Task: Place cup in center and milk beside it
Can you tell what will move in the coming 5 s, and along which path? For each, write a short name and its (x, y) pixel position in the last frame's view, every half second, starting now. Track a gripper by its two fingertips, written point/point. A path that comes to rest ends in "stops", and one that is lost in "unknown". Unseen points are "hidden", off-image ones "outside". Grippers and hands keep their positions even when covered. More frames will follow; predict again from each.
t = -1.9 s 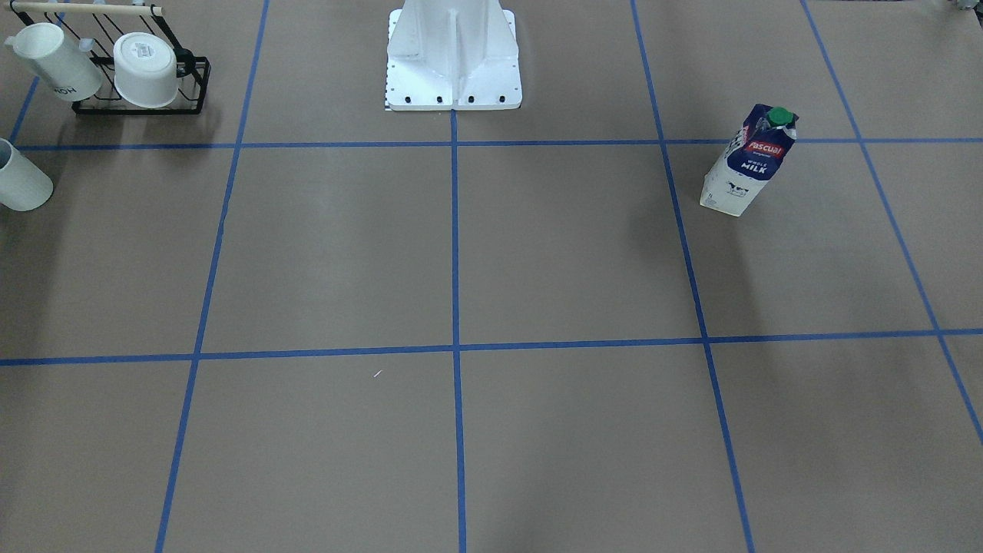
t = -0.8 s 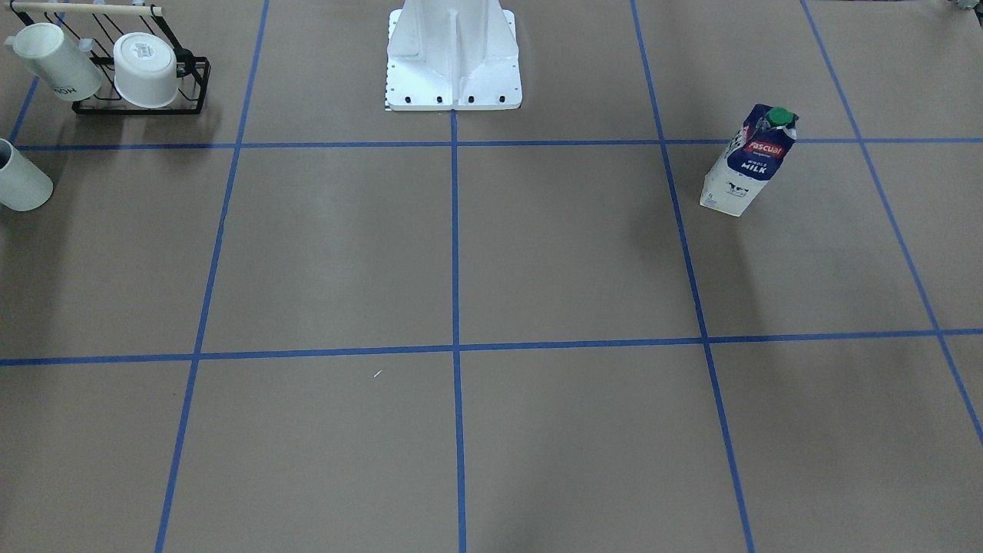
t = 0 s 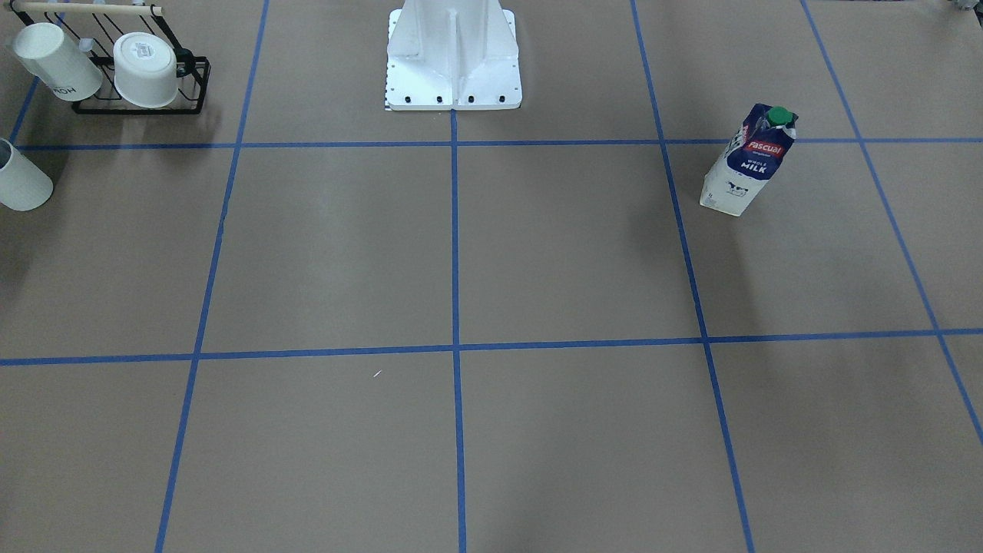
white mug with dark interior: (17, 175) (17, 175) (18, 176) (36, 197) (68, 235) (140, 273) (292, 312) (390, 334) (406, 333) (422, 332) (431, 332)
robot's left gripper: outside outside outside outside outside outside outside outside outside outside outside/(947, 210)
robot's right gripper: outside outside outside outside (19, 221)/(17, 223) (97, 285)/(94, 286) (268, 310)/(264, 311) (376, 343)/(373, 344) (401, 334)/(398, 334) (417, 326)/(384, 335) (390, 329)/(323, 345)

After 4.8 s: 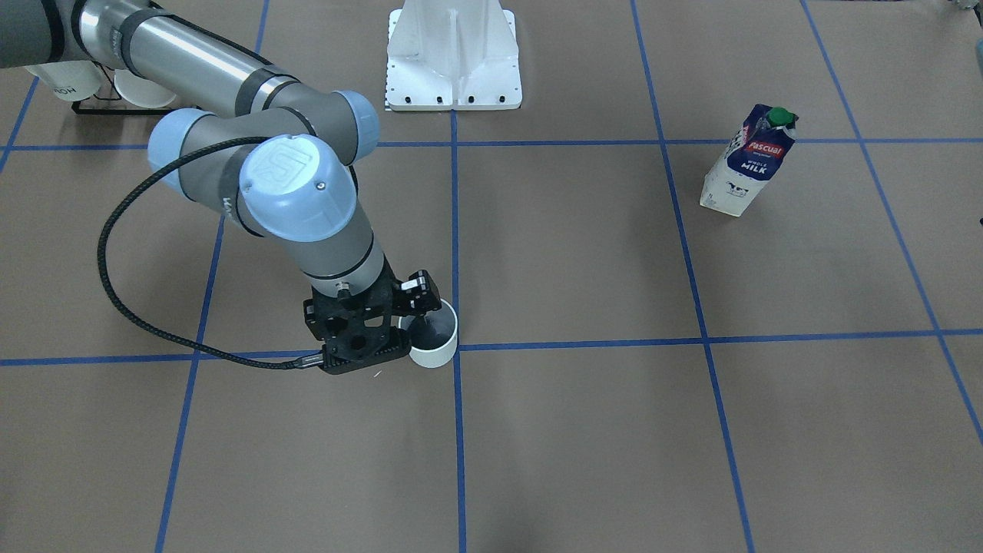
blue and white milk carton: (748, 160) (748, 160) (748, 160) (748, 160) (748, 160) (748, 160) (747, 159) (723, 171) (664, 203) (605, 235) (547, 269)
robot's left gripper: outside (923, 167)/(863, 157) (819, 125)/(760, 112) (808, 128)/(751, 116) (801, 134)/(745, 123) (790, 140)/(738, 129) (774, 142)/(746, 136) (767, 144)/(741, 138) (706, 174)/(677, 169) (625, 215)/(594, 214) (530, 272)/(498, 273)
robot's right gripper: (415, 325)/(354, 341) (331, 333)/(262, 347) (251, 329)/(182, 339) (228, 326)/(160, 335) (225, 323)/(157, 332) (223, 323)/(155, 332) (224, 322)/(156, 331) (223, 320)/(155, 329) (219, 319)/(151, 328) (203, 306)/(136, 316) (197, 301)/(130, 310)

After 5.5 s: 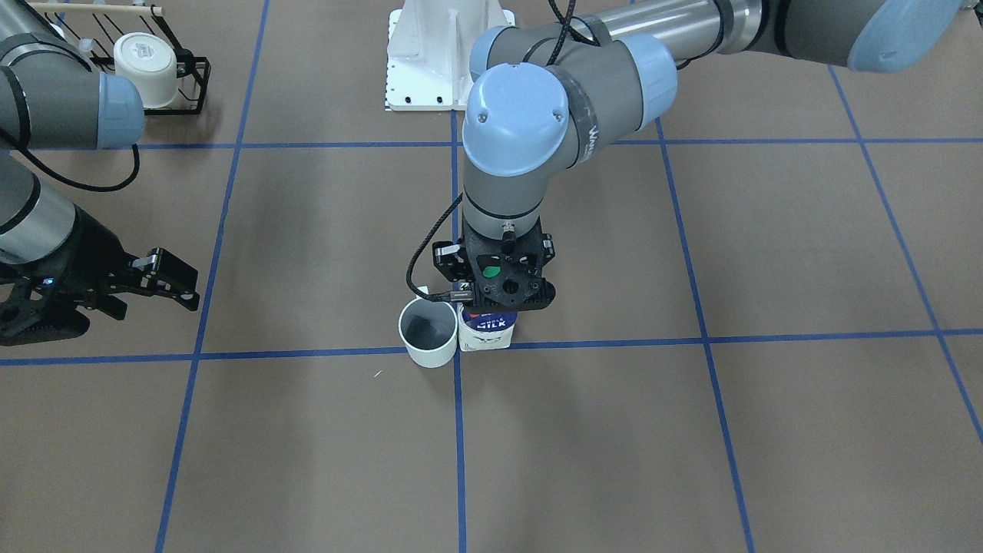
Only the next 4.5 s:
robot's left gripper: (503, 287)/(473, 289) (497, 292)/(465, 295) (561, 268)/(493, 269) (758, 240)/(687, 238) (945, 233)/(876, 236) outside/(950, 242) outside outside stops
robot's right gripper: (193, 304)/(126, 313) (190, 306)/(122, 314) (187, 308)/(119, 316) (131, 310)/(63, 314) outside outside outside outside outside outside

